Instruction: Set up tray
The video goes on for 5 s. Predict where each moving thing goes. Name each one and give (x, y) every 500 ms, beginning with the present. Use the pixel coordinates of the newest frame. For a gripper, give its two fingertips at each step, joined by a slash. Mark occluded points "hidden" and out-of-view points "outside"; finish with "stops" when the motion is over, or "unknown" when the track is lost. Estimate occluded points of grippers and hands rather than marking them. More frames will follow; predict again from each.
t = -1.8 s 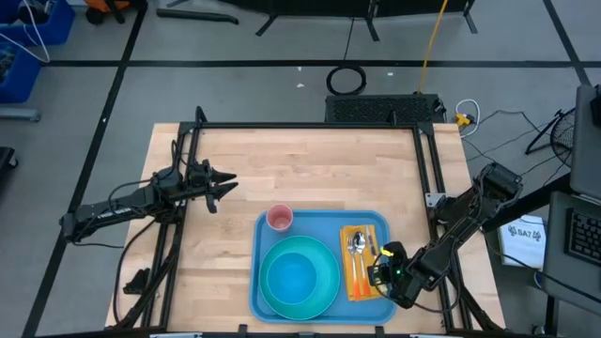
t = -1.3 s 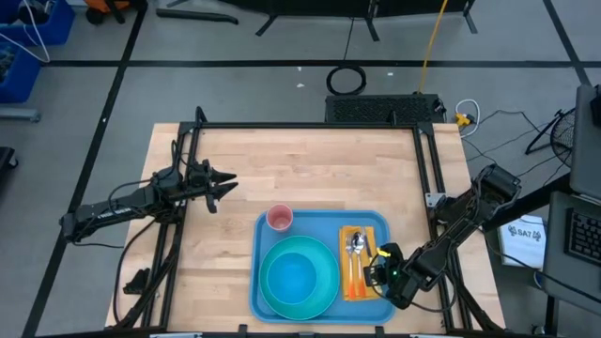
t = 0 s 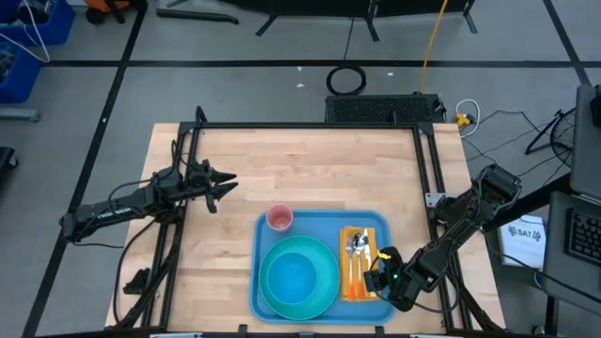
robot's right gripper: (369, 283)/(378, 282) (372, 276)/(380, 274) (386, 210)/(391, 202) (391, 188)/(397, 180) (389, 192)/(391, 181) (378, 191)/(378, 180) (385, 175)/(386, 166) stops

